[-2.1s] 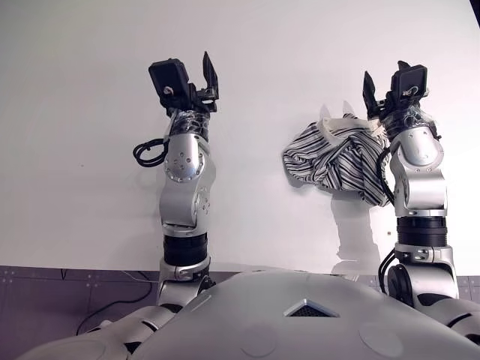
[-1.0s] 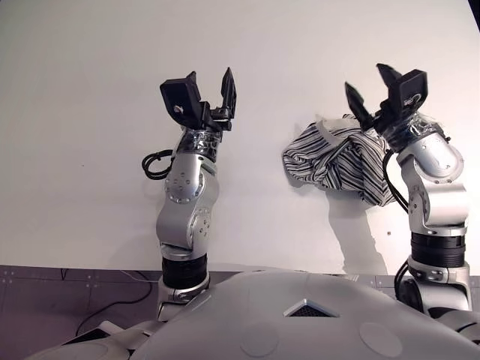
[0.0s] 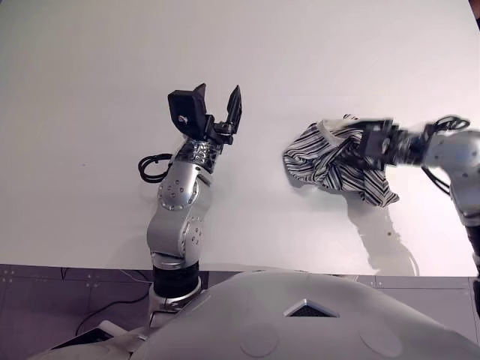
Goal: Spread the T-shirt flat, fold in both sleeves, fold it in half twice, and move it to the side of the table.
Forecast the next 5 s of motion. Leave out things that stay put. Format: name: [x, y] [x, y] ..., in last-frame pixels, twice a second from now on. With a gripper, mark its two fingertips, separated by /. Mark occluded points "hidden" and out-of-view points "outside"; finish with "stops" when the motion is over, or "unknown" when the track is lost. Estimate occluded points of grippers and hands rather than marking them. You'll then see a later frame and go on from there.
black-and-white striped T-shirt: [342, 158] [283, 157] [283, 157] [283, 157] [280, 138] [264, 64] [251, 15] [307, 116] [291, 123] [274, 129] [267, 133]
left gripper: [205, 83]/[239, 85] [178, 87]/[212, 94] [214, 126]/[235, 137] [228, 130]/[240, 137] [226, 112]/[229, 115] [188, 13]/[195, 16] outside outside outside [119, 59]/[148, 58] [174, 102]/[197, 113]
right gripper: [335, 156]/[345, 125] [286, 142]/[293, 115] [337, 149]/[353, 129] [323, 142]/[335, 129] [328, 110]/[331, 107] [348, 9]/[353, 4] outside outside outside [326, 20]/[351, 11] [338, 57]/[357, 42]

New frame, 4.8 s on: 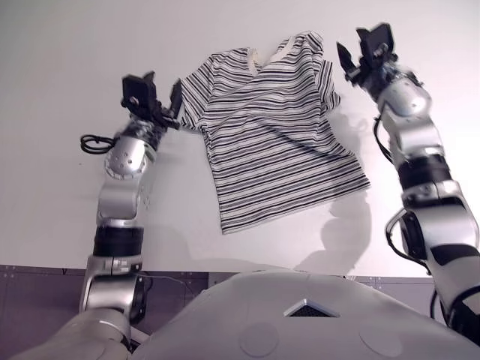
black-and-white striped T-shirt: [268, 132] [267, 135] [261, 151] [279, 156] [291, 154] [292, 154] [300, 161] [297, 163] [288, 170] [283, 174] [281, 176]
left gripper: [154, 71]/[180, 79] [213, 163]/[229, 180] [218, 194]/[229, 214] [217, 202]/[230, 222] [222, 199]/[236, 217] [224, 186]/[237, 204] [229, 183]/[243, 202] [210, 127]/[229, 145] [176, 99]/[195, 110] [178, 104]/[188, 122] [182, 109]/[184, 125]
right gripper: [337, 42]/[357, 29] [341, 88]/[357, 70] [324, 107]/[340, 91] [350, 114]/[368, 100] [372, 112]/[387, 102] [378, 103]/[387, 98] [395, 84]/[414, 77] [299, 110]/[314, 98] [251, 155]/[260, 136] [246, 99]/[260, 77] [248, 62]/[266, 39]

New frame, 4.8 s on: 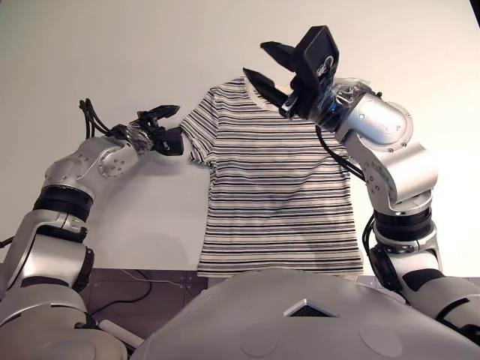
left gripper: [180, 106]/[184, 129] [184, 113]/[185, 122] [202, 116]/[203, 119] [227, 116]/[231, 120] [211, 102]/[220, 109] [185, 84]/[198, 94] [173, 77]/[188, 89] [172, 78]/[187, 90] [180, 126]/[193, 140] [188, 175]/[198, 190] [200, 214]/[204, 232]
right gripper: [243, 68]/[260, 45] [253, 54]/[272, 33] [263, 47]/[282, 27] [272, 45]/[291, 26] [311, 74]/[323, 55] [357, 111]/[360, 92] [374, 123]/[373, 110] [371, 119]/[369, 115] [370, 152]/[370, 140] [369, 185]/[371, 166] [364, 225]/[363, 203]

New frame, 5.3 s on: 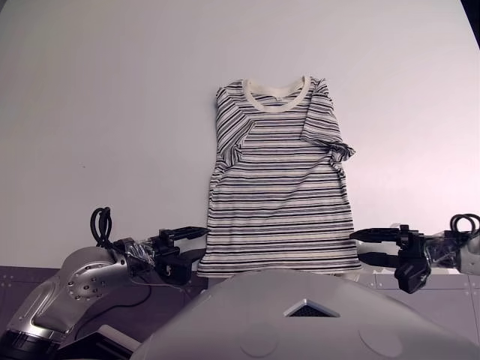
black-and-white striped T-shirt: [280, 180] [278, 179] [277, 178] [280, 174] [287, 154] [295, 146] [301, 147] [300, 150] [297, 152] [297, 151] [299, 145]
left gripper: [210, 229]/[208, 250] [214, 241]/[213, 251] [218, 249]/[218, 251] [222, 236]/[222, 238] [218, 189]/[219, 192] [202, 128]/[205, 132] [219, 99]/[222, 103] [217, 81]/[227, 88] [188, 92]/[206, 101] [234, 155]/[247, 170] [237, 155]/[249, 171]
right gripper: [357, 256]/[349, 236] [335, 234]/[332, 223] [318, 216]/[317, 213] [325, 210]/[324, 207] [365, 163]/[365, 158] [392, 110]/[392, 103] [393, 104]/[393, 99] [367, 105]/[370, 96] [337, 139]/[342, 115] [325, 156]/[323, 137] [318, 110]/[322, 102]

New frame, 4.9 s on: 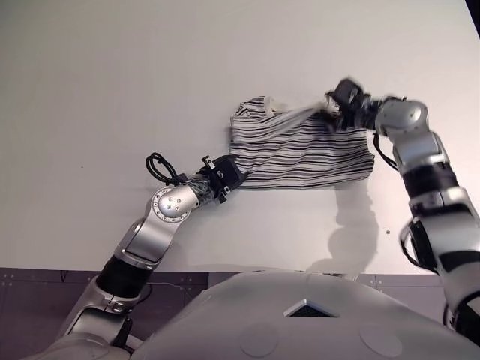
black-and-white striped T-shirt: [299, 146] [299, 144] [299, 149] [302, 162] [302, 160] [302, 159] [302, 159] [295, 162] [278, 171] [266, 177] [274, 172]
left gripper: [238, 155]/[250, 172] [232, 155]/[245, 170] [251, 167]/[259, 185] [243, 144]/[253, 164] [238, 141]/[246, 160] [240, 156]/[250, 173] [242, 171]/[254, 186] [229, 172]/[243, 185] [194, 152]/[211, 163] [165, 137]/[185, 146] [166, 143]/[185, 152]
right gripper: [318, 115]/[320, 110] [319, 90]/[330, 68] [270, 160]/[271, 140] [288, 187]/[287, 168] [286, 184]/[284, 164] [314, 182]/[313, 162] [342, 180]/[341, 160] [350, 185]/[349, 164] [327, 200]/[326, 180] [309, 204]/[308, 184] [308, 165]/[313, 145]

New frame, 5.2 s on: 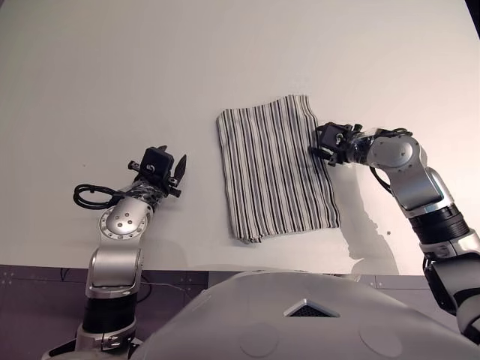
black-and-white striped T-shirt: [277, 169] [281, 173] [281, 173] [280, 173] [281, 178] [282, 174] [284, 152] [285, 142] [344, 128] [431, 110] [431, 110]
left gripper: [167, 146]/[185, 155] [187, 182]/[203, 201] [223, 202]/[228, 226] [234, 204]/[232, 220] [235, 215]/[234, 219] [233, 186]/[234, 191] [215, 132]/[219, 136] [178, 121]/[188, 120] [163, 108]/[175, 106] [145, 68]/[161, 64] [126, 11]/[151, 7]
right gripper: [308, 149]/[316, 129] [331, 155]/[341, 124] [339, 232]/[326, 208] [327, 225]/[316, 209] [325, 213]/[323, 210] [328, 182]/[328, 174] [311, 125]/[316, 114] [294, 103]/[307, 91] [331, 128]/[347, 115] [393, 63]/[420, 56] [339, 13]/[371, 10]

